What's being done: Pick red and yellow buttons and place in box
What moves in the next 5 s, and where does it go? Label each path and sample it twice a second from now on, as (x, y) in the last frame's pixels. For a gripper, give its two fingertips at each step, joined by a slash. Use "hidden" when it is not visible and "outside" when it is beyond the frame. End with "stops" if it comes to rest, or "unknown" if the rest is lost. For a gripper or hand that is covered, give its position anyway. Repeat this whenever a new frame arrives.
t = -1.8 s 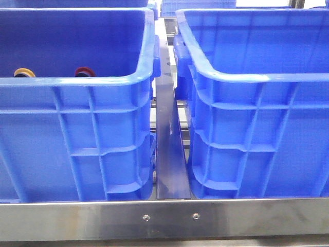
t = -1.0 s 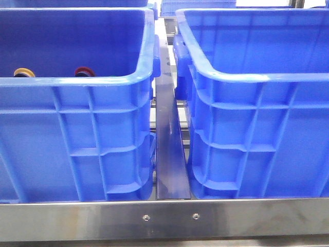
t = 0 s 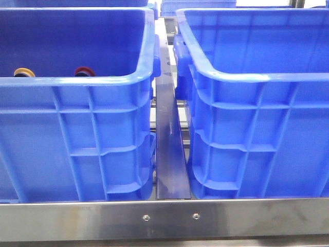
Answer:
yellow push button: (22, 81) (22, 81) (24, 83) (23, 73) (46, 40) (92, 6) (144, 7) stops
left gripper: outside (0, 87)/(32, 84) (6, 92)/(31, 88) (8, 85)/(28, 82) (35, 53)/(52, 48) (82, 20)/(99, 13) (131, 25)/(148, 16) stops

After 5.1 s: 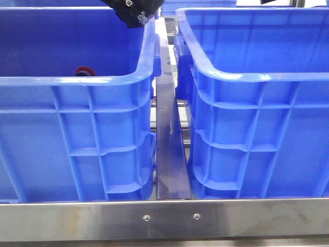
yellow push button: (144, 7) (144, 6) hidden (278, 8) (275, 52) (264, 77) stops
left gripper: (131, 25)/(148, 16) (129, 22)/(150, 13) (122, 14)/(160, 7) (122, 14)/(160, 7) (122, 14)/(160, 6) (122, 12)/(160, 5) (122, 12)/(160, 5) (116, 9)/(154, 1) (69, 32)/(114, 25) (43, 57)/(91, 51) (49, 85)/(94, 81)
right gripper: outside outside outside outside (267, 37)/(288, 35) (254, 63)/(275, 62) (247, 65)/(278, 64) (247, 49)/(281, 49) outside outside outside

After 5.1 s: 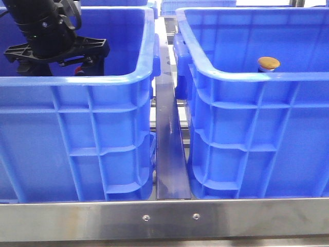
red push button: (83, 81) (81, 82) (86, 33) (117, 1) (141, 3) (173, 4) (174, 2) (175, 1) hidden hidden hidden
left gripper: (50, 91)/(95, 86) (61, 91)/(86, 88) (71, 42)/(91, 39) (105, 8)/(123, 2) (128, 11)/(148, 3) (160, 11)/(180, 4) (161, 9)/(181, 2) (161, 7)/(181, 1) outside outside outside

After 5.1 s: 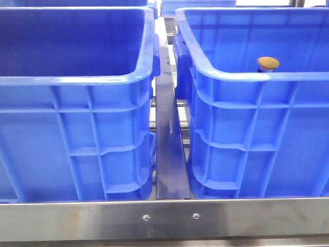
right gripper: outside outside outside (314, 55)/(328, 55) (311, 64)/(328, 63) outside outside outside outside outside outside

